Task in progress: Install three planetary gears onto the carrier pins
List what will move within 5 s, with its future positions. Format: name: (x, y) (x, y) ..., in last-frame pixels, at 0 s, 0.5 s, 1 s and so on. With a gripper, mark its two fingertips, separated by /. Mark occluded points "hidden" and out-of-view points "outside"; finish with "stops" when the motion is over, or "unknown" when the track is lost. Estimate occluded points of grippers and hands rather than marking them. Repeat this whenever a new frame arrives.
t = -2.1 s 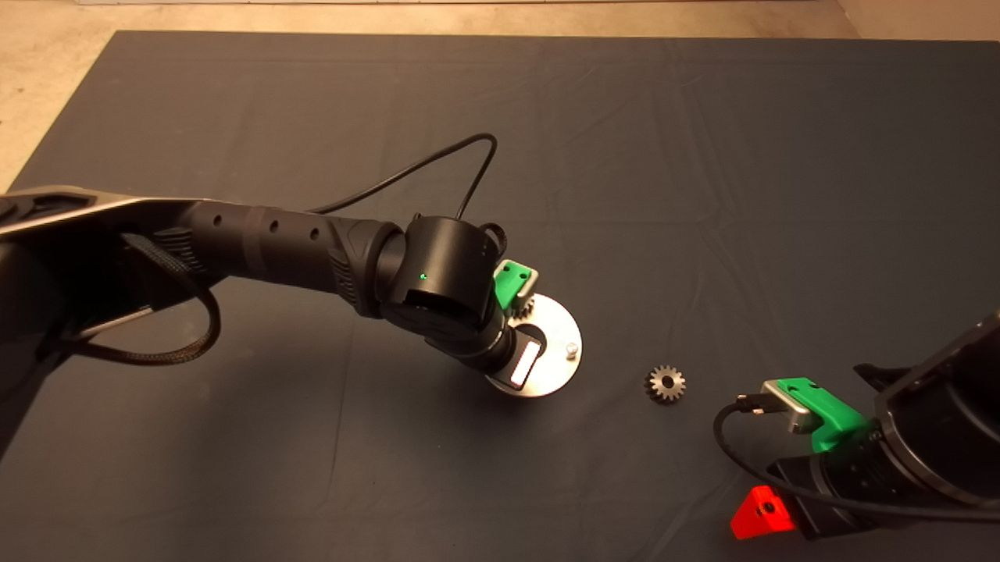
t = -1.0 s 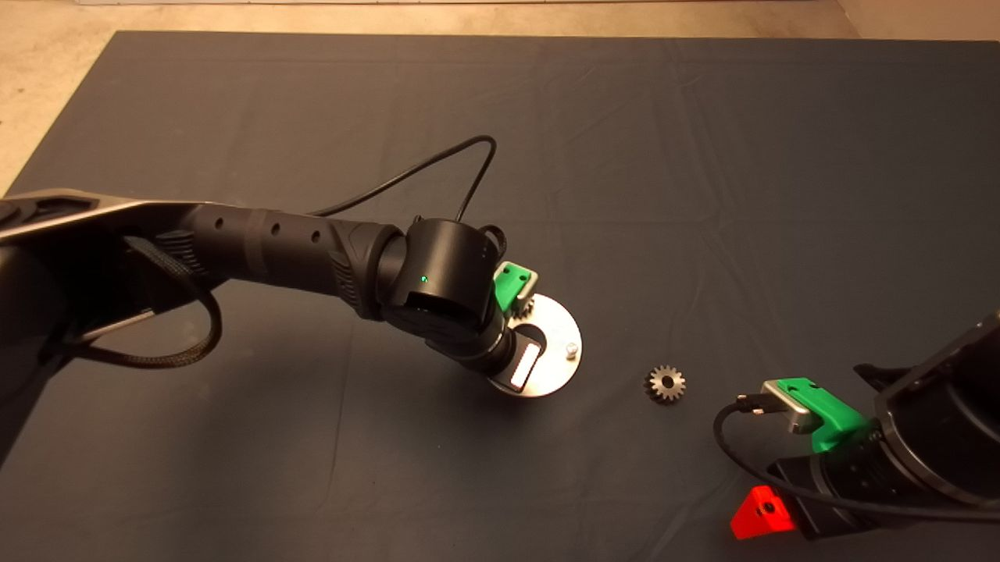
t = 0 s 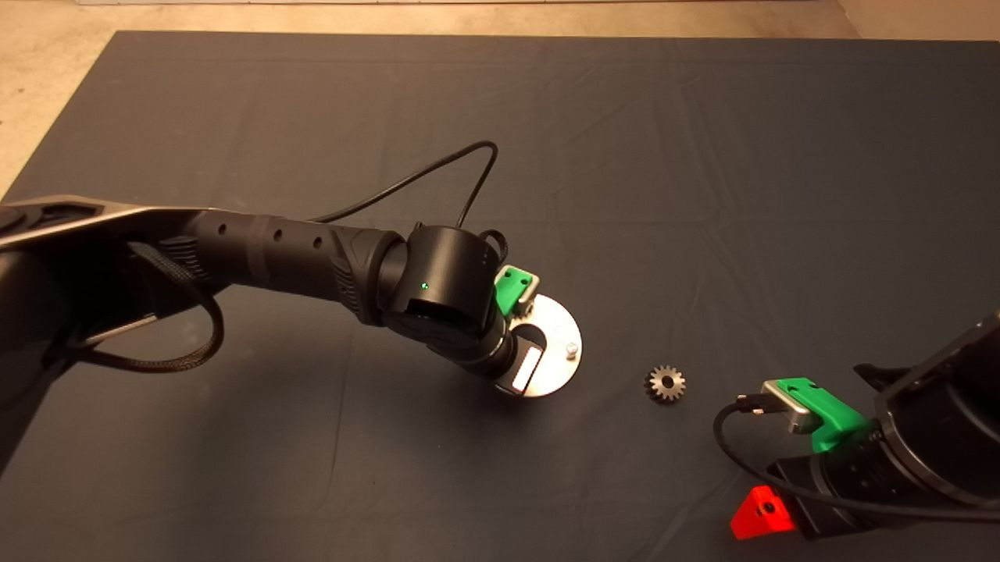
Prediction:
robot's left gripper: (484, 361)/(513, 374) (465, 352)/(502, 368) (354, 386)/(404, 396) (319, 454)/(374, 467) (314, 464)/(370, 478) (314, 465)/(370, 479) (310, 475)/(366, 491) (309, 477)/(365, 494) (308, 479)/(364, 497) (307, 486)/(362, 506) (305, 491)/(361, 511)
robot's right gripper: (744, 532)/(836, 523) (744, 532)/(836, 523) (729, 480)/(799, 451) (686, 416)/(734, 375) (662, 416)/(693, 362) (667, 411)/(681, 347) (665, 408)/(669, 336) (686, 433)/(680, 352) (693, 440)/(686, 361) (686, 433)/(682, 358) (680, 424)/(677, 350)

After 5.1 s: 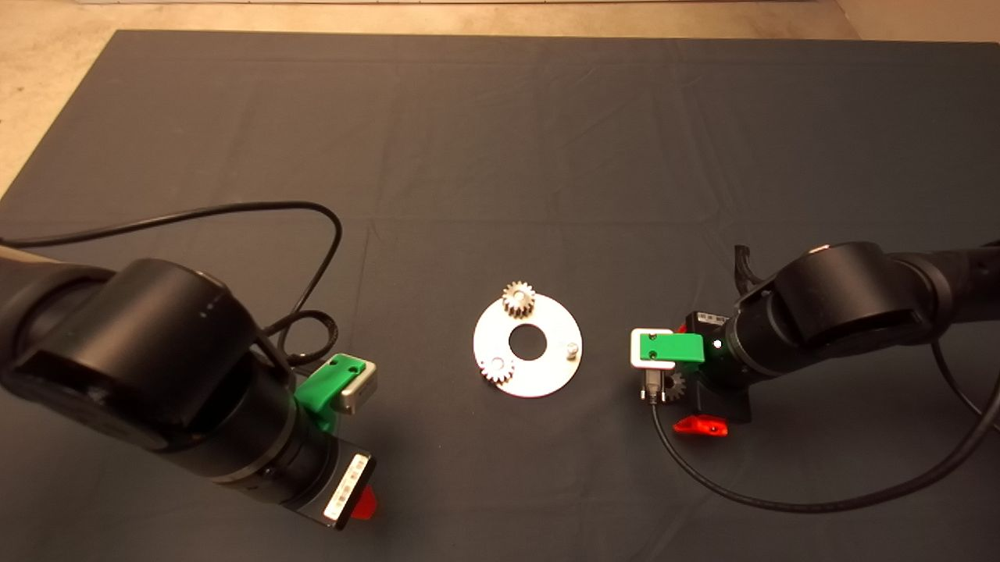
silver planetary gear: (667, 382) (667, 382) (667, 382) (667, 382) (664, 382) (664, 382) (664, 382) (649, 372) (634, 361) (620, 353) (609, 349)
robot's left gripper: (305, 491)/(361, 512) (304, 492)/(360, 513) (302, 500)/(357, 522) (299, 509)/(355, 533) (296, 515)/(352, 539) stops
robot's right gripper: (679, 421)/(677, 349) (676, 417)/(673, 354) (667, 420)/(665, 365) (662, 412)/(661, 364) (660, 403)/(660, 365) (660, 399)/(660, 367) (660, 398)/(660, 369) (659, 393)/(659, 365) (643, 386)/(644, 357) (621, 363)/(622, 334) (612, 367)/(613, 338)

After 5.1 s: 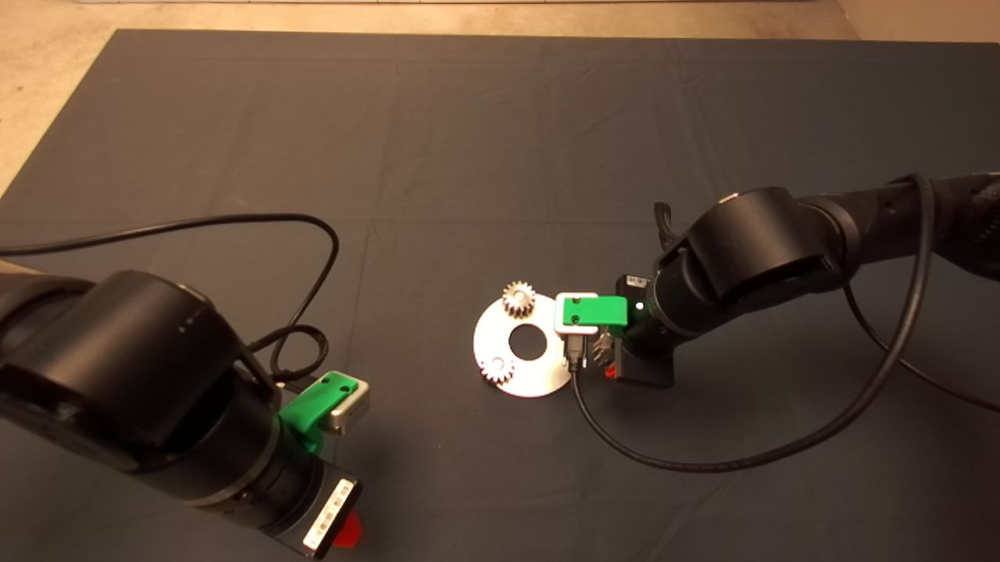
silver planetary gear: (606, 348) (584, 342) (581, 340) (580, 339) (578, 343) (577, 346) stops
robot's left gripper: (290, 513)/(345, 538) (289, 512)/(344, 539) (289, 510)/(343, 538) (289, 510)/(343, 538) (284, 511)/(338, 538) (273, 520)/(328, 548) (269, 523)/(324, 552) stops
robot's right gripper: (608, 367)/(608, 338) (582, 358)/(584, 329) (575, 357)/(577, 328) (575, 357)/(577, 328) (575, 359)/(576, 331) (574, 362)/(575, 333) (572, 363)/(573, 335) (567, 351)/(569, 323) stops

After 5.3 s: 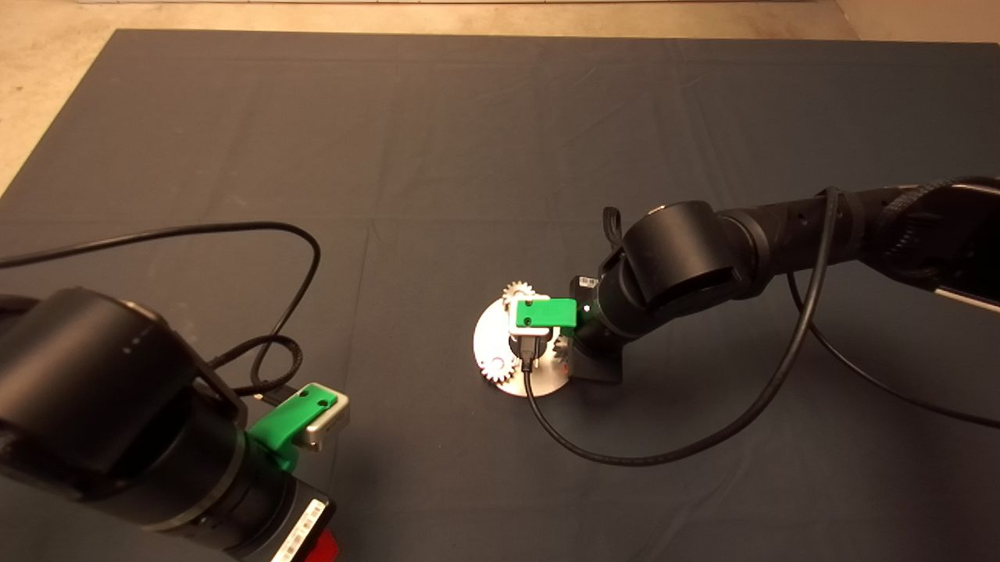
robot's left gripper: (267, 527)/(321, 556) (267, 527)/(321, 556) (265, 531)/(319, 560) (258, 537)/outside (258, 537)/outside (258, 538)/outside (258, 538)/outside (258, 538)/outside (256, 538)/outside stops

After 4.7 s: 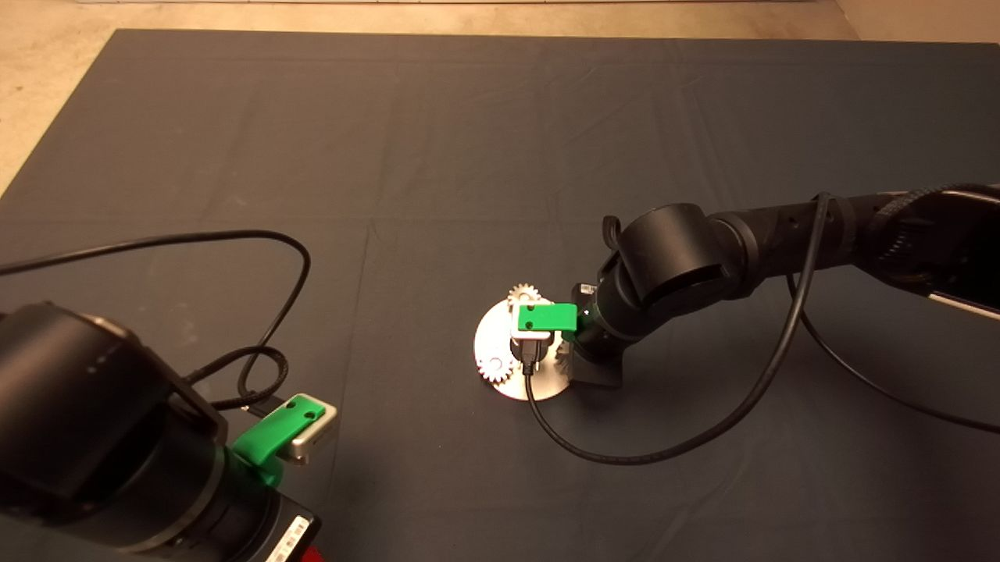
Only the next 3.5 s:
robot's left gripper: (253, 541)/outside (252, 543)/outside (252, 544)/outside (252, 544)/outside (252, 533)/outside (236, 548)/outside outside outside
robot's right gripper: (570, 372)/(571, 344) (570, 373)/(572, 342) (586, 357)/(588, 317) (631, 320)/(646, 266) (811, 342)/(867, 314) (866, 455)/(952, 451) (864, 472)/(963, 469) (838, 476)/(934, 470)

